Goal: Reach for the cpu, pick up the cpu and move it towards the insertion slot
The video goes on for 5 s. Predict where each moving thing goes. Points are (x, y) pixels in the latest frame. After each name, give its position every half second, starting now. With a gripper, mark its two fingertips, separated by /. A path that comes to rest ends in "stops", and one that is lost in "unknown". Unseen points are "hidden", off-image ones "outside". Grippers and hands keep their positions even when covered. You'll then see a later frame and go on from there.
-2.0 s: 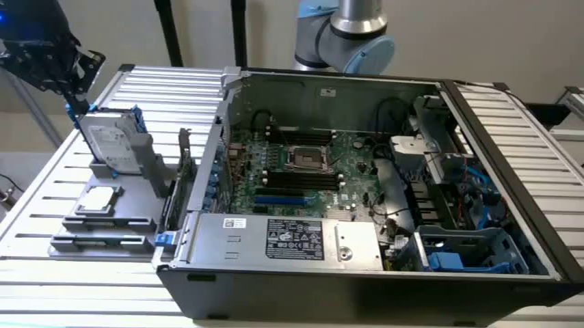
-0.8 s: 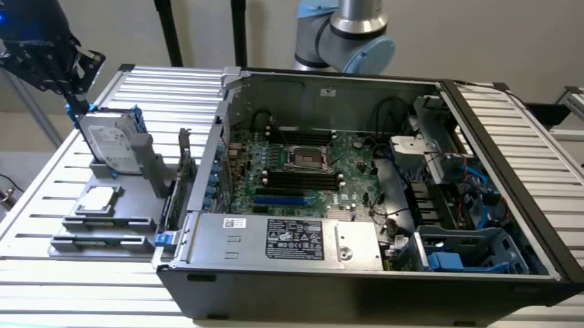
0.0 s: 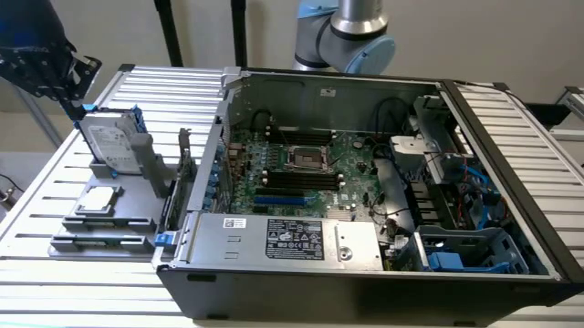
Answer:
black two-finger gripper: (74, 120)/(82, 118) (68, 125)/(75, 123) (61, 129)/(69, 128) (55, 133)/(62, 132) (52, 135)/(60, 133) (47, 134)/(64, 134) (41, 133)/(70, 134) (33, 132)/(77, 134) (35, 137)/(79, 138) (37, 141)/(80, 142) (40, 145)/(83, 146)

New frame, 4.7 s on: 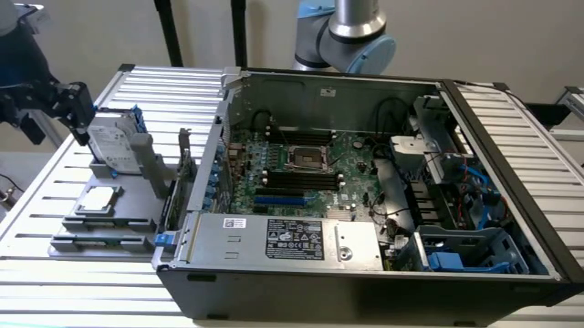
black two-finger gripper: (38, 143)/(81, 144) (42, 147)/(84, 148) (45, 151)/(86, 152) (48, 155)/(89, 157) (51, 159)/(92, 161) (53, 164)/(95, 165) (56, 167)/(97, 168) (59, 171)/(99, 172) (62, 175)/(101, 177) stops

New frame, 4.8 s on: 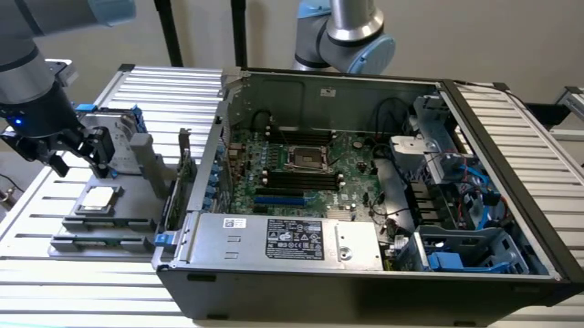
black two-finger gripper: (63, 176)/(101, 178) (64, 177)/(102, 179) (65, 178)/(103, 180) (66, 180)/(105, 181) (68, 182)/(106, 183) (69, 184)/(107, 185) (71, 188)/(109, 189) (73, 192)/(111, 192) (75, 194)/(113, 196) stops

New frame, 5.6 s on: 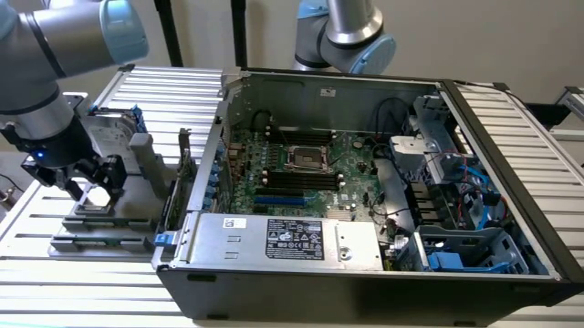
square silver CPU: (97, 198) (97, 198) (97, 198) (97, 198) (97, 198) (97, 198) (97, 198) (96, 196) (91, 190) (89, 182) (87, 174)
black two-finger gripper: (78, 200)/(114, 201) (78, 200)/(114, 202) (79, 201)/(113, 202) (82, 201)/(111, 203) (85, 201)/(110, 203) (85, 201)/(110, 203) (85, 201)/(110, 203) (84, 200)/(110, 202) (79, 193)/(105, 195) (75, 185)/(103, 186) (73, 177)/(101, 178)

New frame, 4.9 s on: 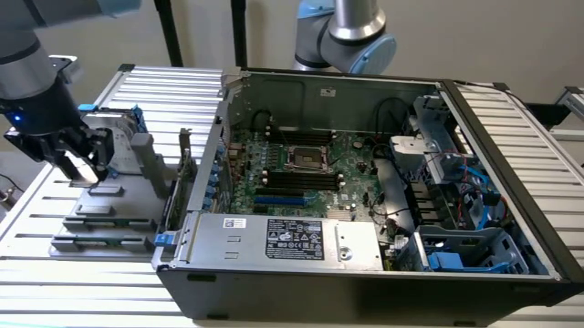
square silver CPU: (87, 176) (86, 166) (86, 157) (95, 147) (106, 137) (118, 128) (132, 125) (147, 122) (163, 121) (179, 120) (196, 119)
black two-finger gripper: (73, 179)/(101, 179) (72, 169)/(102, 170) (71, 159)/(102, 161) (80, 150)/(112, 151) (90, 140)/(124, 142) (100, 131)/(135, 133) (114, 128)/(150, 130) (129, 125)/(165, 127) (145, 123)/(181, 124) (161, 122)/(198, 124) (178, 122)/(214, 123)

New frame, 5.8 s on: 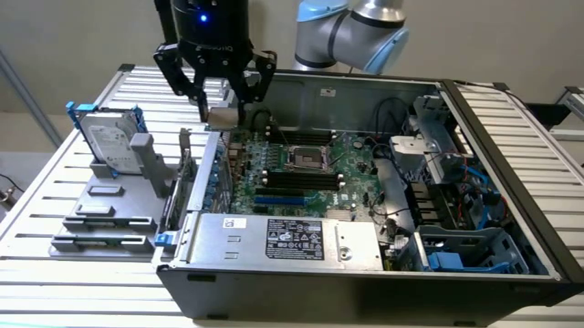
square silver CPU: (223, 118) (239, 116) (252, 113) (264, 109) (274, 104) (283, 99) (293, 95) (299, 94) (306, 92) (312, 91) (318, 90)
black two-finger gripper: (204, 121)/(241, 123) (221, 120)/(257, 122) (235, 117)/(270, 118) (247, 112)/(281, 114) (257, 107)/(291, 109) (267, 102)/(300, 105) (277, 97)/(309, 100) (284, 96)/(315, 99) (290, 95)/(321, 98) (297, 94)/(327, 97) (302, 93)/(332, 96)

